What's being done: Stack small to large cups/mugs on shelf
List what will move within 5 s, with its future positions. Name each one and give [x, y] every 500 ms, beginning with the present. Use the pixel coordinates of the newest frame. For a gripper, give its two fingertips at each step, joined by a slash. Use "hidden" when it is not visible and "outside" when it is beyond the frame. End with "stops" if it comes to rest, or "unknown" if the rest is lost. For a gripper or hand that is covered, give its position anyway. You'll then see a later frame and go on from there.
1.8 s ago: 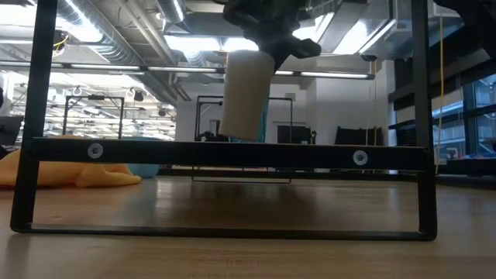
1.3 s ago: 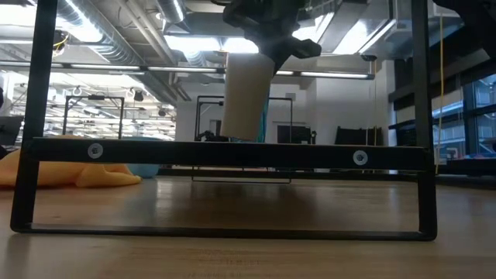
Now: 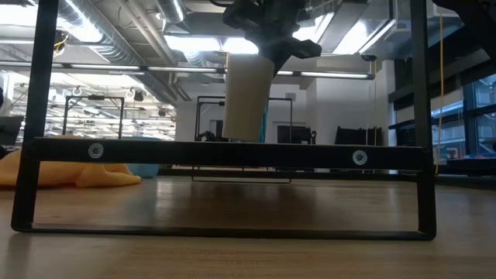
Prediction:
beige cup: [247, 97] [248, 97] [251, 98] [250, 100] [249, 102] [250, 106] stops
robot's right gripper: [265, 84]/[266, 85] [264, 81]/[266, 82] [265, 82]/[267, 83] [270, 84]/[271, 84] [267, 87]/[269, 88] [267, 87]/[269, 88] [263, 86]/[272, 89] [260, 86]/[270, 89] [254, 69]/[265, 74] outside/[225, 2] outside

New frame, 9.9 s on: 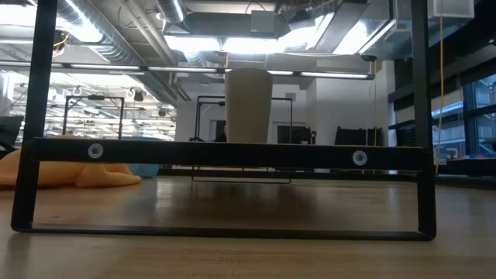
pink cup: hidden hidden [1, 74] [66, 65] [132, 57] [189, 52] [213, 60] [236, 67] [239, 69] stops
robot's left gripper: outside outside outside [68, 57]/[68, 57] [150, 54]/[150, 54] [186, 47]/[186, 47] [212, 60]/[212, 60] [223, 63]/[223, 63] stops
robot's right gripper: outside outside outside outside outside outside/[357, 2] [355, 3]/[363, 9] [349, 1]/[357, 7] stops

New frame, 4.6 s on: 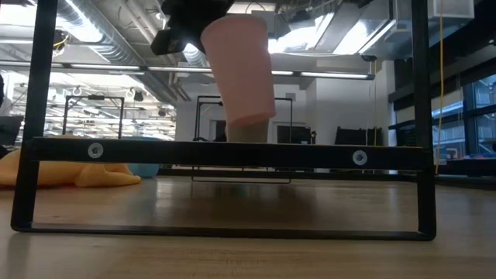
pink cup: [242, 69] [243, 71] [242, 89] [241, 95] [239, 100] [241, 102] [244, 103] stops
robot's left gripper: [225, 65]/[225, 64] [225, 66]/[225, 66] [226, 82]/[227, 81] [224, 88]/[224, 87] [226, 92]/[226, 91] [227, 93]/[228, 92] [230, 92]/[232, 90] [228, 93]/[234, 88] [225, 52]/[230, 46] [170, 70]/[174, 68] [196, 52]/[200, 48]

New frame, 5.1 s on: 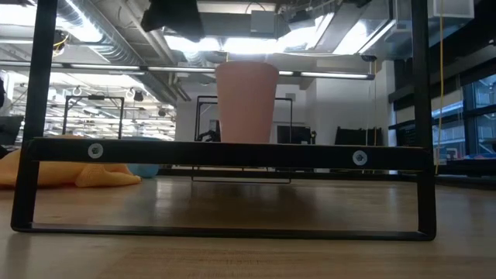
robot's left gripper: [199, 43]/[203, 38] [189, 15]/[191, 9] [187, 6]/outside [192, 5]/outside [192, 5]/outside [192, 5]/outside outside outside outside [189, 0]/outside [191, 4]/outside
robot's right gripper: outside/[356, 6] outside/[368, 4] outside outside outside outside outside outside outside outside outside

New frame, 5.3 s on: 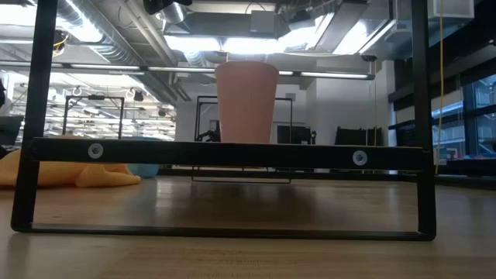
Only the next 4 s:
large black mug: hidden hidden [493, 113] [435, 91] [389, 81] [345, 75] [301, 68] [295, 75] [289, 82]
robot's left gripper: [191, 4]/outside [191, 4]/outside [190, 3]/outside [184, 7]/outside [170, 56]/[170, 52] [170, 64]/[170, 59] stops
robot's right gripper: outside outside outside [491, 65]/[494, 65] [396, 61]/[400, 63] [349, 71]/[354, 74] [345, 61]/[351, 65] [338, 71]/[344, 75] [329, 65]/[343, 75]

